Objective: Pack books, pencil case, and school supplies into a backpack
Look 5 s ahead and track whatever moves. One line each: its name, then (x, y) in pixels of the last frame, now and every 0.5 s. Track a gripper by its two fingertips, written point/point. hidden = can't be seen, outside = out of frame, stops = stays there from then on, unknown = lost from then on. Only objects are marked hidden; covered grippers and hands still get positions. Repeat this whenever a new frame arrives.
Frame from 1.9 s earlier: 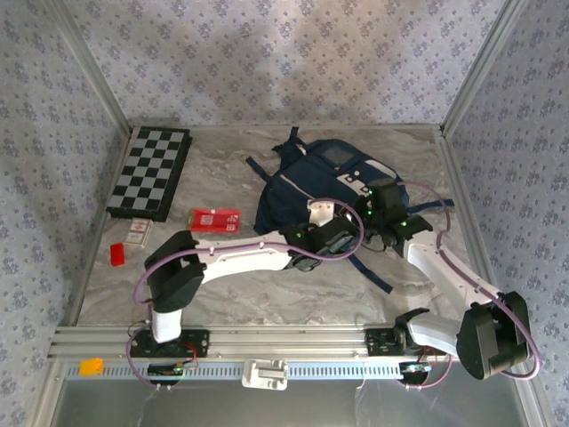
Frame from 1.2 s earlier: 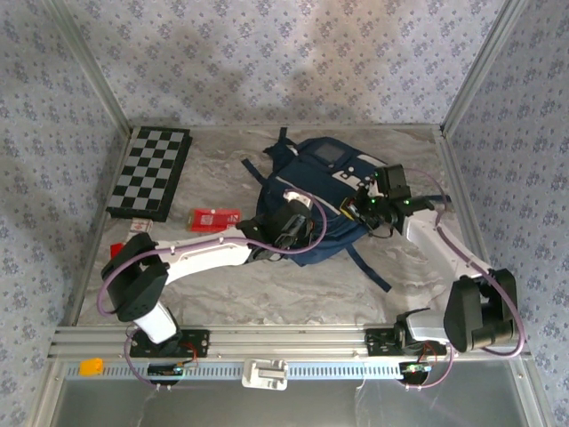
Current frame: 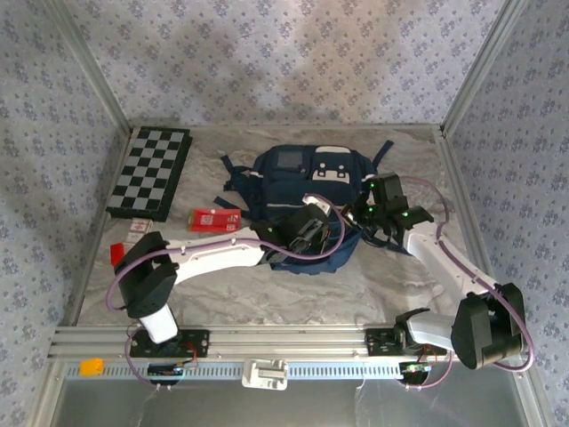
navy blue backpack: (310, 206) (320, 208) (328, 208) (330, 208) (335, 210) (339, 214) (340, 215) (338, 206) stops
left gripper: (325, 230)/(327, 234) (297, 224)/(296, 229) (284, 219)/(283, 223) (291, 217)/(289, 222) (304, 222)/(302, 226) (316, 229)/(314, 233) (309, 219)/(310, 228) (294, 204)/(292, 214) (244, 197)/(244, 212) (231, 201)/(225, 207) (222, 210)/(211, 211)
right gripper: (343, 211)/(346, 216) (355, 209)/(359, 214) (359, 208)/(365, 216) (346, 205)/(361, 226) (336, 212)/(350, 236) (343, 218)/(353, 238) (340, 216)/(351, 237) (326, 204)/(339, 225) (273, 216)/(275, 230) (272, 221)/(274, 235) (274, 222)/(276, 238)

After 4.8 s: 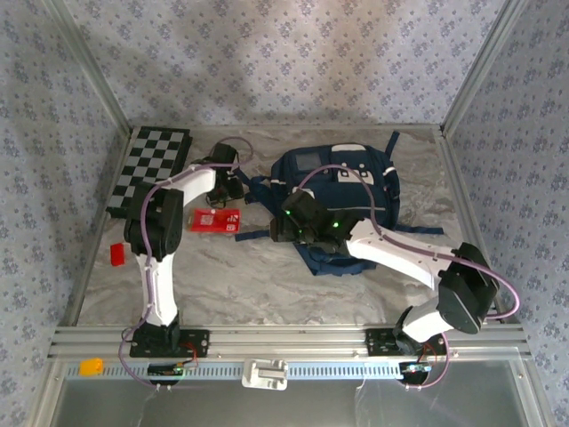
flat red stationery pack: (214, 220) (214, 245) (216, 259) (216, 262) (211, 264) (208, 265) (206, 266) (265, 233) (322, 212) (358, 228) (379, 240)
left gripper: (223, 204)/(214, 205) (220, 233)/(207, 234) (213, 246)/(204, 256) (202, 263)/(197, 276) (196, 266)/(193, 286) (193, 266)/(191, 289) (192, 266)/(190, 290) (221, 238)/(220, 254) (257, 217)/(257, 226) (303, 218)/(302, 225) (335, 214)/(333, 218)
right gripper: (272, 223)/(274, 238) (276, 222)/(276, 238) (250, 233)/(254, 249) (227, 241)/(233, 254) (214, 249)/(223, 260) (216, 253)/(224, 263) (220, 256)/(226, 264) (280, 237)/(283, 245) (336, 227)/(338, 234) (366, 245)/(368, 251) (384, 257)/(386, 262)

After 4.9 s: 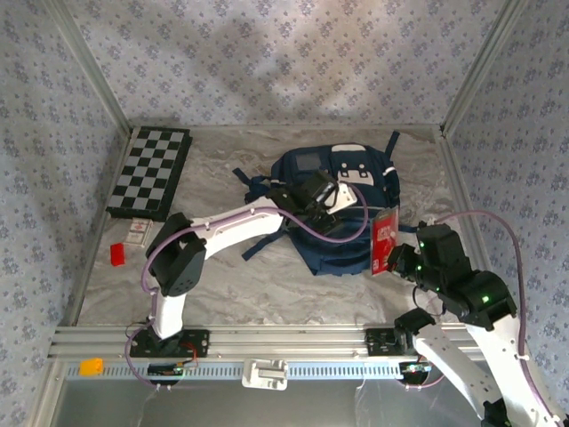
navy blue backpack: (336, 207) (336, 207) (315, 215) (301, 219) stops
flat red stationery pack: (384, 240) (364, 239) (356, 221) (350, 209) (344, 203) (337, 203) (333, 205) (326, 208) (316, 216) (314, 217) hidden
left gripper: (336, 220)/(334, 223) (333, 199)/(331, 202) (326, 201)/(324, 204) (324, 204)/(322, 208) (321, 203)/(319, 206) (317, 202)/(315, 206) (315, 201)/(313, 205) (314, 200)/(312, 204) (314, 201)/(312, 205) (308, 203)/(307, 209) (292, 210)/(293, 222)
right gripper: (389, 258)/(390, 263) (373, 253)/(374, 258) (359, 238)/(361, 243) (347, 224)/(350, 230) (336, 214)/(343, 228) (342, 206)/(354, 229) (349, 197)/(358, 217) (347, 194)/(352, 210) (341, 197)/(346, 214) (338, 202)/(343, 219) (324, 224)/(327, 237)

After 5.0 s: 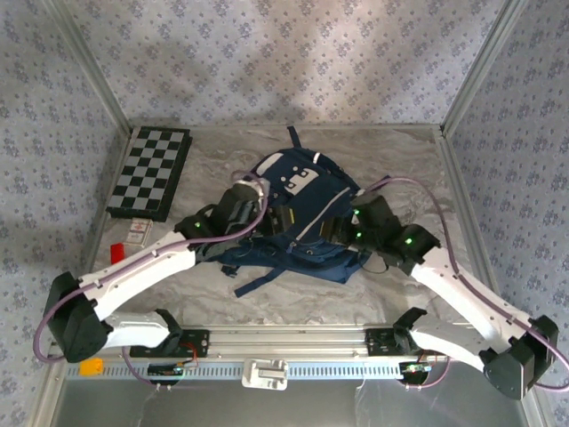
left gripper: (291, 210)/(292, 223) (279, 210)/(273, 229) (281, 208)/(274, 227) (280, 211)/(276, 222) (278, 211)/(277, 217) (277, 210)/(276, 216) (276, 209)/(275, 215) (274, 207)/(273, 213) (275, 203)/(274, 209) (272, 193)/(273, 202) (267, 195)/(266, 209)
right gripper: (323, 225)/(326, 238) (304, 243)/(309, 261) (287, 239)/(292, 258) (265, 233)/(272, 250) (263, 236)/(268, 249) (254, 236)/(258, 247) (248, 235)/(252, 245) (252, 237)/(256, 246) (273, 244)/(278, 253) (289, 254)/(294, 264) (274, 255)/(278, 264)

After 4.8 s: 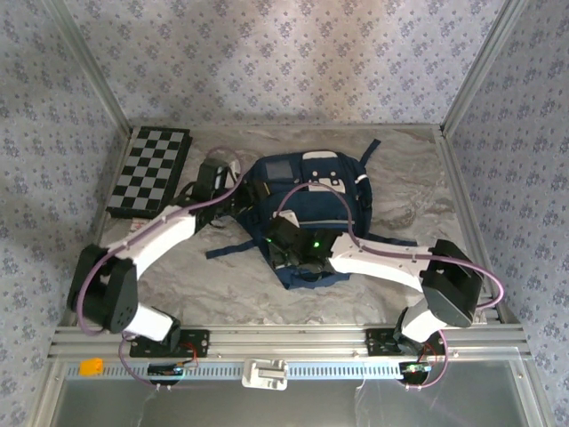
navy blue backpack: (309, 215) (309, 215) (311, 215) (312, 210) (312, 210) (314, 211) (318, 211) (321, 211) (319, 208) (319, 206) (316, 204)
left gripper: (265, 184)/(267, 197) (269, 211)/(265, 227) (269, 210)/(266, 220) (266, 183)/(265, 192) (269, 197)/(256, 221) (278, 207)/(263, 233) (279, 207)/(266, 228) (280, 207)/(269, 222) (275, 197)/(272, 206) (276, 192)/(275, 201) (273, 182)/(272, 193)
right gripper: (273, 255)/(277, 264) (275, 255)/(280, 264) (297, 253)/(301, 261) (292, 249)/(296, 257) (291, 251)/(296, 259) (296, 251)/(301, 259) (308, 253)/(313, 261) (320, 254)/(325, 262) (326, 246)/(330, 254) (333, 235)/(336, 244) (339, 226)/(341, 238)

